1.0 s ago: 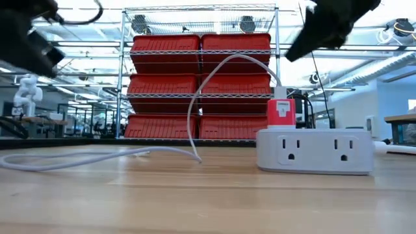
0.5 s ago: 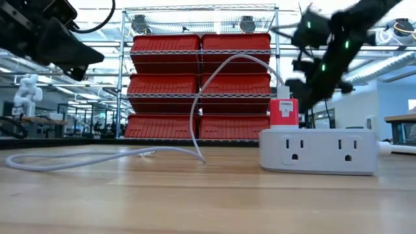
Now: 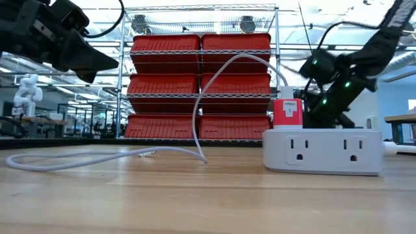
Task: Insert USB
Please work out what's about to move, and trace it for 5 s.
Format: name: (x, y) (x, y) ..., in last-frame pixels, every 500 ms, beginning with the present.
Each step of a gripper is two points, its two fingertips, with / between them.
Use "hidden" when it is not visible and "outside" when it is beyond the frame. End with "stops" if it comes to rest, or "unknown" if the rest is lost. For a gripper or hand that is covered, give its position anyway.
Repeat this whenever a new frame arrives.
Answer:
large white power strip: (322, 152) (326, 152) (331, 153) (336, 153) (345, 154) (362, 154) (388, 155) (404, 155) (408, 155) stops
red USB charger: (288, 114) (291, 114) (294, 114) (298, 114) (305, 114) (320, 114) (356, 114) (380, 113) (386, 113) stops
white braided USB cable: (162, 148) (164, 148) (168, 148) (170, 149) (174, 149) (190, 150) (223, 151) (252, 152) (260, 152) stops
black USB cable: (312, 125) (296, 124) stops
robot's left gripper: (117, 65)/(117, 65) (122, 67)/(122, 67) (127, 55)/(127, 55) (144, 46)/(144, 46) (126, 51)/(126, 51) (113, 52)/(113, 52) (116, 69)/(116, 69) (117, 86)/(117, 85) stops
robot's right gripper: (300, 138)/(300, 138) (261, 148)/(261, 148) (260, 112)/(260, 112) (284, 62)/(284, 62) (315, 48)/(315, 48) (318, 50)/(318, 50) (314, 76)/(314, 76) (313, 85)/(313, 85) stops

